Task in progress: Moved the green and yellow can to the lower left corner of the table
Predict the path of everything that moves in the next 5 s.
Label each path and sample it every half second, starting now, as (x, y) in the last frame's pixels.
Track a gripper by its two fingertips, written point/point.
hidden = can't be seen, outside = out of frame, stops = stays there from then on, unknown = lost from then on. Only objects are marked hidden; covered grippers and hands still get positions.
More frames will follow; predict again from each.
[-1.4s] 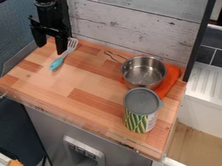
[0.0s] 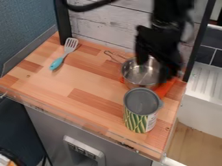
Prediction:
green and yellow can: (141, 110) (141, 110) (141, 110) (140, 111) (138, 112) (136, 114) (126, 112) (102, 104) (79, 96) (58, 90) (39, 85)
black robot gripper: (141, 64)/(163, 83) (186, 100)/(212, 129) (170, 97)/(195, 119) (163, 100)/(187, 120) (161, 107)/(185, 128) (160, 114)/(183, 136) (149, 114)/(171, 135) (123, 103)/(146, 120) (97, 92)/(120, 105) (71, 94)/(91, 108) (48, 90)/(66, 104)

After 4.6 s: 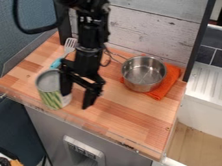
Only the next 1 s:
green and yellow can: (54, 89) (37, 84) (26, 80)
black robot gripper: (65, 95)/(85, 108) (44, 89)/(62, 103) (28, 87)/(46, 100)

